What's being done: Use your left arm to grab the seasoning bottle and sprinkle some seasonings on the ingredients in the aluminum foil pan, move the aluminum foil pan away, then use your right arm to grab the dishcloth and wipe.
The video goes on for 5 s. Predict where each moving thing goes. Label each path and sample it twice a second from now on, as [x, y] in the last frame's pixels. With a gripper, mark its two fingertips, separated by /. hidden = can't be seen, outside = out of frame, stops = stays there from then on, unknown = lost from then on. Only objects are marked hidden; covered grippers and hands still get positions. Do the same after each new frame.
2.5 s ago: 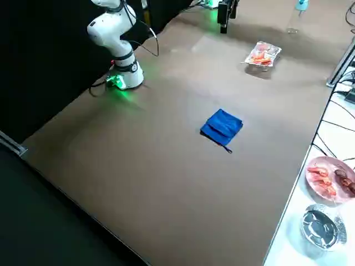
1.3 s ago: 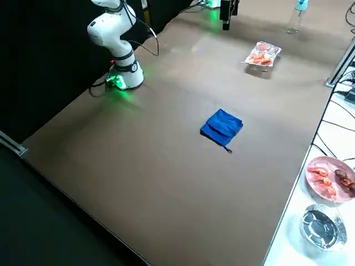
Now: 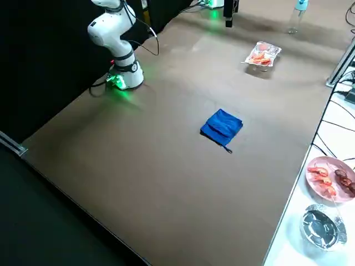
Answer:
robot's left gripper: outside [310, 9]/[298, 5] [304, 15]/[292, 11] [306, 12]/[294, 8] [304, 13]/[292, 9] [305, 12]/[293, 8] [305, 11]/[293, 8] [304, 12]/[293, 9] [301, 12]/[296, 11] [300, 12]/[297, 11] [302, 8]/[299, 7]
robot's right gripper: [229, 26]/[234, 13] [229, 26]/[233, 13] [229, 26]/[233, 13] [229, 26]/[233, 13] [229, 26]/[233, 13] [229, 26]/[233, 13] [225, 27]/[229, 14] [218, 30]/[224, 17] [220, 33]/[226, 20] [223, 29]/[228, 16] [223, 29]/[227, 16]

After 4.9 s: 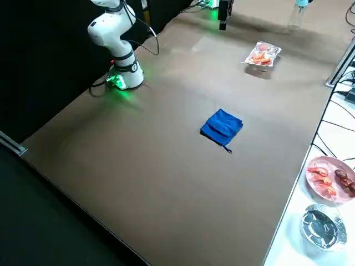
clear seasoning bottle with blue cap: [298, 11] [294, 3] [291, 5] [289, 9] [288, 17] [287, 19] [287, 18] [287, 17] [286, 20] [285, 21] [284, 23]
robot's left gripper: [302, 9]/[299, 9] outside [292, 1]/[288, 0] [297, 1]/[294, 1] [294, 10]/[290, 10] [288, 14]/[285, 14] [291, 9]/[288, 9] [291, 6]/[287, 6] [291, 10]/[287, 9] [289, 12]/[286, 11] [289, 13]/[286, 12]

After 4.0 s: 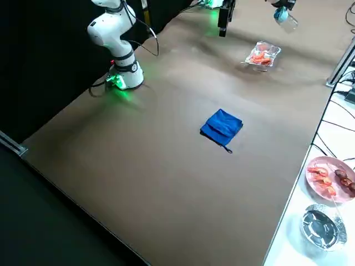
clear seasoning bottle with blue cap: [286, 20] [285, 21] [284, 23] [288, 15] [292, 7] [297, 3] [301, 2] [306, 1] [304, 5] [301, 10] [299, 14]
robot's left gripper: [291, 10]/[287, 9] [289, 12]/[286, 11] [289, 13]/[286, 12] [288, 11]/[285, 11] [297, 0]/outside outside outside outside [306, 6]/[303, 6] [303, 11]/[300, 10] [304, 12]/[299, 11]

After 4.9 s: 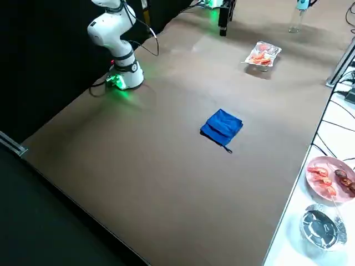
robot's left gripper: [303, 12]/[299, 11] [312, 9]/[300, 6] outside outside outside outside outside outside outside [275, 19]/[279, 13] [269, 42]/[271, 36]
robot's right gripper: [223, 35]/[228, 21] [223, 34]/[228, 21] [224, 42]/[229, 28] [222, 45]/[229, 31] stops

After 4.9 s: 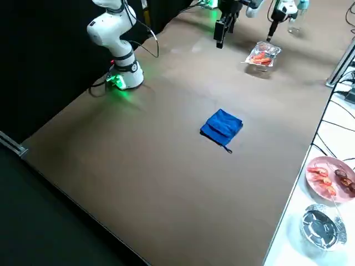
aluminum foil pan with food: [263, 56] [263, 56] [263, 56] [258, 55] [243, 51] [228, 47] [220, 46] stops
blue dishcloth: [221, 127] [221, 127] [221, 127] [221, 127] [221, 127] [221, 127] [222, 127] [224, 123] [234, 103] [242, 83] [250, 63]
robot's left gripper: [269, 39]/[271, 33] [264, 49]/[266, 45] [267, 48]/[267, 47] [267, 48]/[267, 48] [255, 43]/[255, 43] [232, 34]/[232, 34] [226, 35]/[226, 35] [233, 34]/[235, 30] [267, 16]/[269, 9] outside outside
robot's right gripper: [220, 46]/[229, 32] [220, 66]/[228, 52] [225, 100]/[233, 86] [224, 119]/[232, 105] [223, 126]/[229, 116] [222, 128]/[227, 119] [224, 129]/[227, 123] [226, 124]/[227, 123] [238, 99]/[239, 98] [247, 67]/[248, 66] [252, 57]/[253, 57]

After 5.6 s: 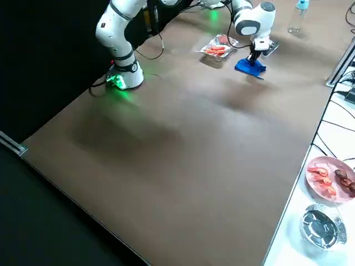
blue dishcloth: [250, 67] [253, 70] [255, 73] [257, 74] [256, 70] [254, 68] [253, 69] [252, 70] [251, 71] [243, 87] [232, 104]
robot's right gripper: [253, 64]/[254, 63] [252, 60]/[253, 59] [257, 66]/[258, 65] [259, 70]/[260, 69] [257, 62]/[258, 61] [258, 71]/[259, 70] [259, 63]/[260, 62] [255, 67]/[256, 66] [255, 67]/[256, 67] [257, 63]/[258, 63] [246, 90]/[246, 89]

